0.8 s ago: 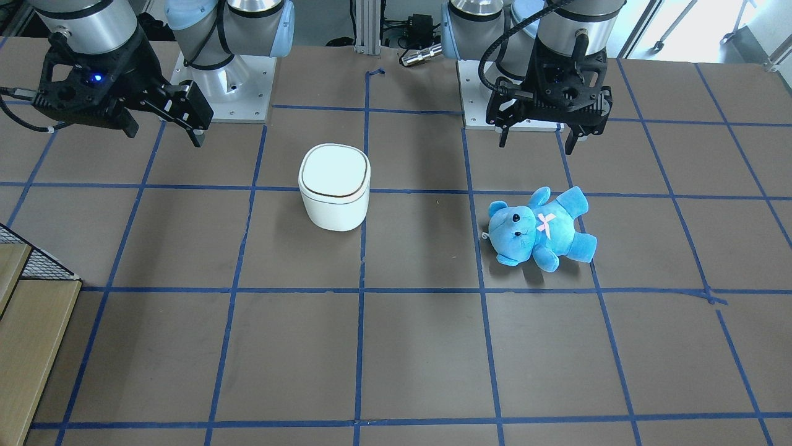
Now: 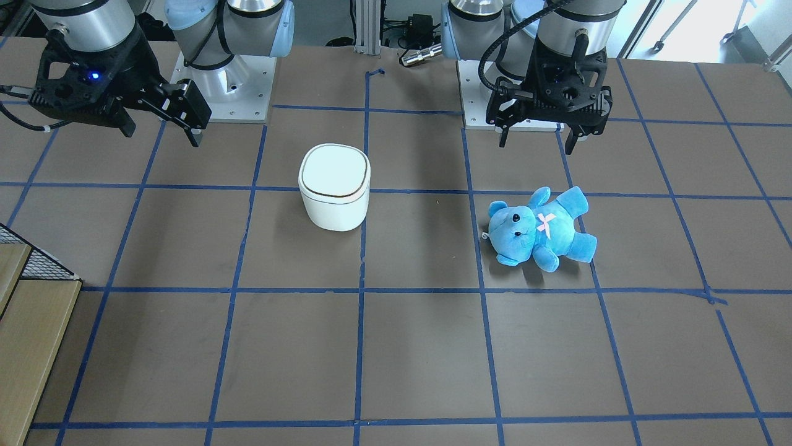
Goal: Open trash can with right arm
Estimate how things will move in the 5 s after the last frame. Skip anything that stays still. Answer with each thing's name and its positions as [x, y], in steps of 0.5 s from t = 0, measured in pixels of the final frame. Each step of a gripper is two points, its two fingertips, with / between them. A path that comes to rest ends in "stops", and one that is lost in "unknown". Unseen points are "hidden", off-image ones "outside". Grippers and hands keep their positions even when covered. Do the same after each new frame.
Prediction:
robot's right gripper: [195, 142]/[133, 132] [194, 141]/[132, 131] [195, 141]/[133, 131] [195, 141]/[134, 130] [195, 141]/[134, 130] [196, 141]/[134, 130] [196, 141]/[135, 130] [196, 141]/[136, 131] [193, 143]/[147, 135] [189, 141]/[189, 141] [240, 139]/[240, 139]

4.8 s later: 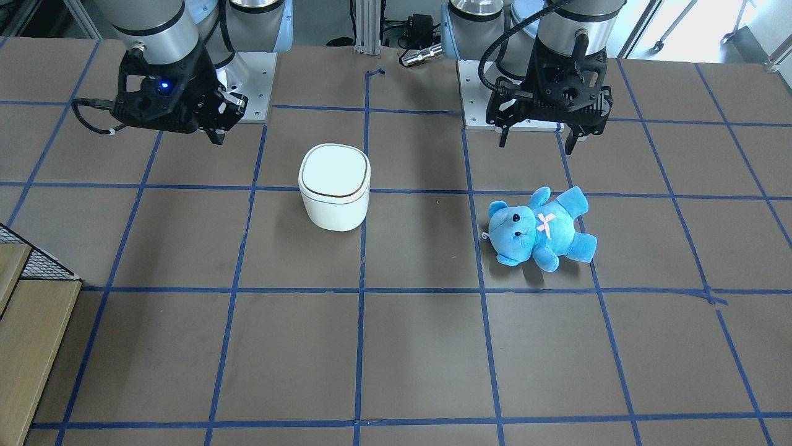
white trash can lid: [334, 168] [334, 168] [334, 168] [334, 168] [334, 168] [334, 168] [334, 168] [335, 167] [342, 160] [347, 155] [347, 155]
robot's right gripper: [218, 140]/[218, 140] [264, 142]/[264, 142] [291, 155]/[291, 155] [306, 163]/[306, 163] [311, 168]/[310, 168] [310, 167]/[309, 167] [310, 168]/[310, 168] [314, 173]/[300, 171] [284, 170]/[237, 163] [229, 162]/[167, 154] [214, 161]/[151, 154]

